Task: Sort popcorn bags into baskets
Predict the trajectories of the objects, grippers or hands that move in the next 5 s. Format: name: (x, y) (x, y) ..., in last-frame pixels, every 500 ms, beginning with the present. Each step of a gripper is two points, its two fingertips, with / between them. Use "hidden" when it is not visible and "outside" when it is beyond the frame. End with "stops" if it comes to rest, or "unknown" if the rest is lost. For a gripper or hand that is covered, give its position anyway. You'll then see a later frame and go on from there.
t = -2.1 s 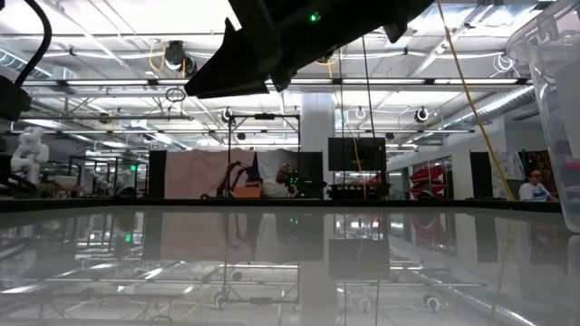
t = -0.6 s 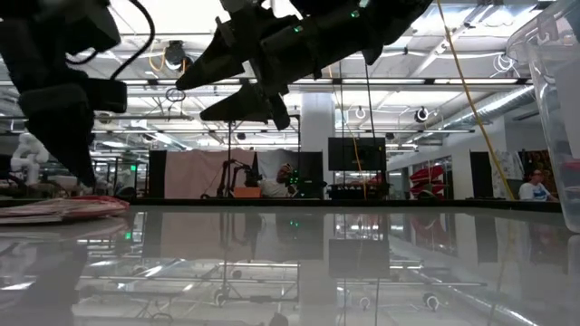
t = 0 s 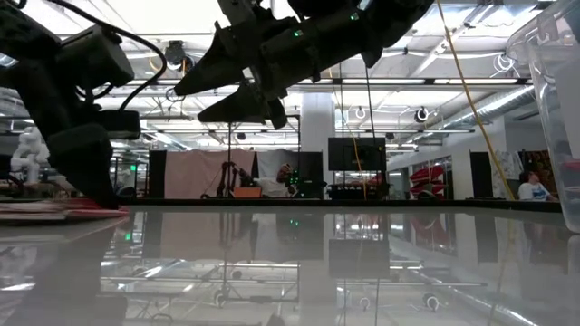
red popcorn bag: (54, 211) (62, 208) (118, 180) (143, 166) (158, 159) (185, 150) (294, 127) (437, 117) (480, 83) (503, 0) hidden
robot's left gripper: (100, 220)/(100, 221) (116, 206)/(116, 206) (175, 131)/(175, 131) (183, 113)/(183, 113) (190, 101)/(190, 101) (194, 95)/(194, 92) (188, 88)/(187, 72) (185, 102)/(185, 86) (188, 115)/(189, 100) (200, 96)/(199, 78) (204, 78)/(201, 56)
robot's right gripper: (179, 91)/(200, 117) (179, 91)/(202, 121) (179, 92)/(205, 124) (171, 117)/(196, 145) (163, 140)/(175, 155) (176, 146)/(178, 148) (290, 100)/(290, 101) (433, 109)/(433, 110) (499, 77)/(498, 78) outside outside

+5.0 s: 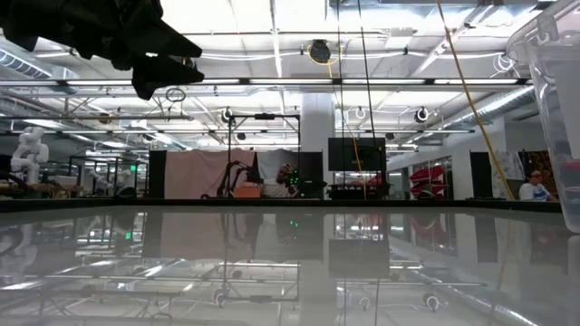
robot's left gripper: (204, 78)/(201, 56) (202, 75)/(198, 52) (202, 73)/(197, 52) (202, 74)/(197, 52) (202, 74)/(197, 53) (202, 73)/(197, 53) (191, 87)/(187, 76) (189, 84)/(189, 83) (185, 90)/(184, 90) stops
robot's right gripper: outside outside outside outside outside (382, 3)/(380, 6) (344, 44)/(344, 44) (384, 78)/(384, 78) (413, 85)/(413, 85) (438, 86)/(438, 86) (452, 73)/(452, 73)

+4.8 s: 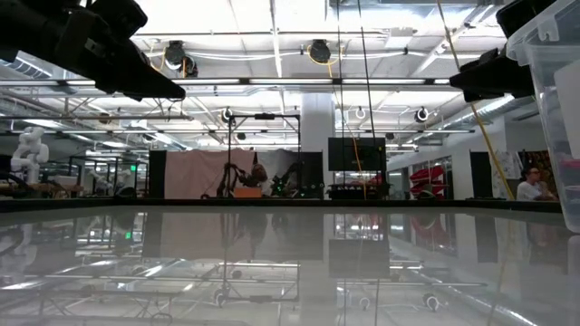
robot's left gripper: (184, 94)/(184, 94) (184, 94)/(184, 93) (184, 93)/(184, 93) (183, 88)/(183, 88) (175, 79)/(175, 78) (150, 75)/(150, 75) (144, 87)/(144, 87) (144, 85)/(143, 84) (148, 90)/(147, 90) (146, 94)/(146, 94) (143, 90)/(143, 90)
robot's right gripper: (451, 80)/(451, 80) (453, 81)/(453, 81) (461, 80)/(461, 80) (464, 63)/(464, 63) (449, 89)/(449, 89) (449, 96)/(449, 96) stops

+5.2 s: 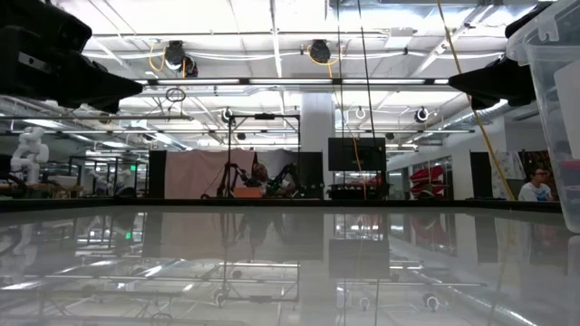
robot's left gripper: (142, 89)/(142, 88) (133, 71)/(133, 71) (141, 77)/(139, 77) stops

